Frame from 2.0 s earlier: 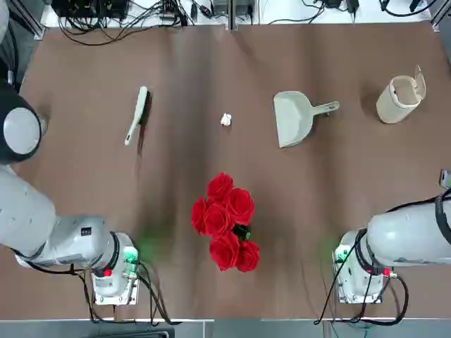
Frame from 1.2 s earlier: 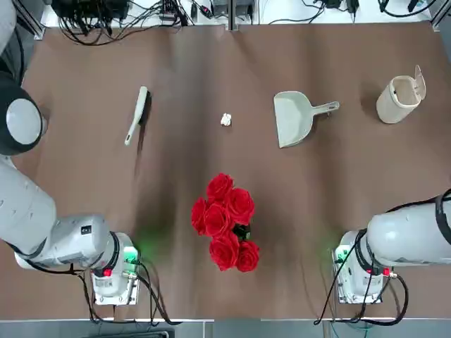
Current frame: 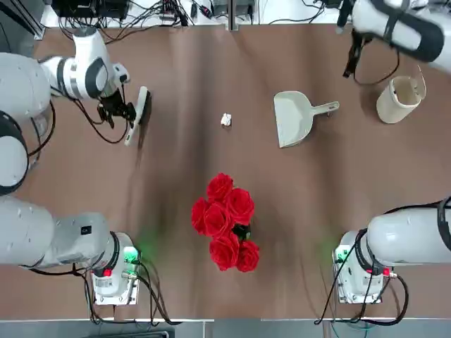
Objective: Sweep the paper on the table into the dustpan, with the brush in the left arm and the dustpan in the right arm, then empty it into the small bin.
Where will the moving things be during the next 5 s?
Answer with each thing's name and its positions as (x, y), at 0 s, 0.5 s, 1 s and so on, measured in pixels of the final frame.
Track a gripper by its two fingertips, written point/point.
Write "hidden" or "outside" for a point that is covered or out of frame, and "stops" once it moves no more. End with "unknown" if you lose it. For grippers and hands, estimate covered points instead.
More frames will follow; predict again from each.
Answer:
pale green hand brush with black bristles: (140, 113) (140, 113) (140, 113) (139, 113) (139, 113) (136, 110) (166, 105) (188, 111) (203, 123) (216, 133) (221, 130)
pale green dustpan: (298, 117) (298, 117) (298, 117) (298, 117) (298, 117) (298, 117) (296, 112) (289, 111) (278, 111) (268, 111) (264, 111)
left gripper: (113, 128)/(133, 127) (123, 139)/(139, 140) (122, 137)/(137, 137) (123, 136)/(133, 137) (125, 136)/(133, 137) (125, 130)/(133, 131) (157, 127)/(164, 128) (180, 133)/(187, 134) (196, 146)/(203, 146) (210, 155)/(217, 155) (214, 151)/(221, 151)
right gripper: (345, 77)/(353, 60) (336, 111)/(338, 96) (331, 117)/(332, 103) (328, 117)/(328, 104) (326, 118)/(325, 106) (326, 114)/(325, 107) (324, 111)/(323, 104) (315, 109)/(315, 103) (303, 109)/(302, 103) (292, 109)/(291, 103) (287, 109)/(286, 103)

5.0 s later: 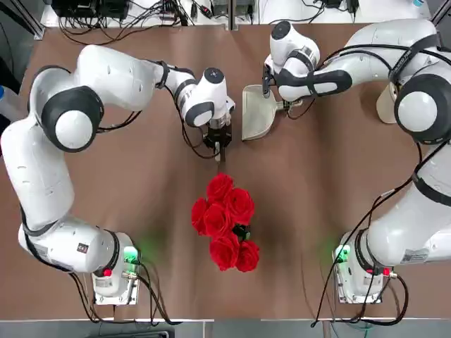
pale green hand brush with black bristles: (221, 130) (228, 130) (236, 135) (244, 131) (231, 119) (209, 107) (171, 95) (133, 82) (119, 97) (124, 102) (124, 106)
pale green dustpan: (264, 111) (260, 111) (259, 112) (259, 112) (260, 112) (261, 108) (262, 101) (263, 93) (278, 62) (305, 29) (330, 17)
crumpled white paper ball: hidden hidden hidden hidden hidden (251, 111) (251, 103) (252, 95) (268, 64) (297, 31) (323, 18)
left gripper: (214, 151)/(221, 151) (222, 152)/(229, 152) (230, 156)/(237, 156) (238, 152)/(245, 152) (225, 141)/(232, 141) (200, 128)/(208, 129) (160, 114)/(168, 115) (121, 101)/(128, 102) (105, 118)/(113, 119) (112, 124)/(120, 126) (112, 129)/(119, 130)
right gripper: (287, 109)/(286, 103) (283, 112)/(283, 106) (283, 112)/(282, 106) (283, 112)/(282, 106) (283, 112)/(282, 105) (284, 109)/(284, 102) (287, 102)/(286, 95) (289, 95)/(289, 88) (305, 70)/(307, 63) (330, 48)/(333, 42) (350, 40)/(355, 36)

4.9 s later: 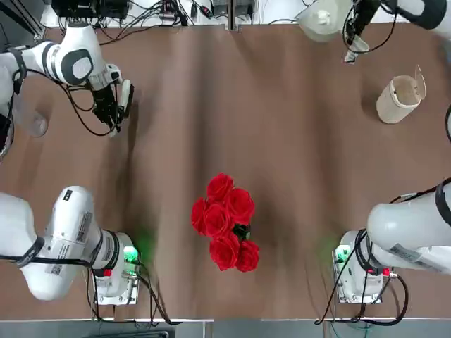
pale green dustpan: (330, 17) hidden hidden hidden (361, 1) (367, 12) (378, 34) (386, 53) (391, 56) (396, 58) (397, 60)
left gripper: (111, 128)/(119, 130) (113, 131)/(121, 132) (115, 133)/(123, 135) (115, 135)/(124, 136) (113, 135)/(126, 135) (101, 111)/(119, 112) (86, 77)/(110, 78) (88, 60)/(112, 60) (96, 54)/(120, 52) (92, 46)/(117, 44) (93, 42)/(118, 42)
right gripper: (350, 42)/(354, 37) (353, 32)/(359, 29) (356, 22)/(363, 20) (352, 14)/(358, 15) (347, 13)/(354, 16) (352, 23)/(358, 27) (364, 37)/(367, 43) (375, 45)/(377, 55) (383, 45)/(384, 55) (392, 43)/(393, 54) (398, 40)/(398, 50)

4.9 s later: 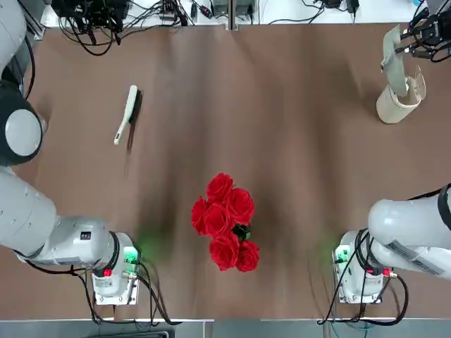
pale green dustpan: (397, 60) (400, 58) (402, 55) (392, 50) (383, 44) (365, 36) (338, 32) (316, 39) (302, 58) (293, 81) (289, 101)
left gripper: (94, 45)/(119, 45) (86, 30)/(112, 29) outside outside outside outside outside outside outside outside outside
right gripper: (397, 41)/(397, 51) (404, 36)/(404, 46) (408, 31)/(407, 41) (397, 35)/(399, 43) (385, 38)/(391, 46) (371, 42)/(379, 46) (351, 47)/(359, 47) (336, 58)/(343, 53) (328, 72)/(331, 65) (321, 86)/(322, 79) (317, 100)/(318, 93)

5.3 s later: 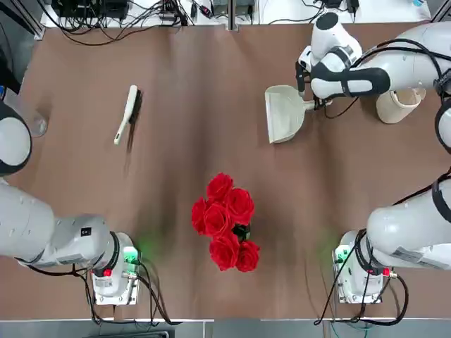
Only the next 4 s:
right gripper: (316, 108)/(316, 101) (316, 111)/(316, 105) (315, 114)/(315, 106) (315, 116)/(314, 107) (328, 81)/(329, 69) (340, 46)/(345, 31) (363, 18)/(371, 6) (383, 9)/(404, 3) (391, 16)/(419, 13)

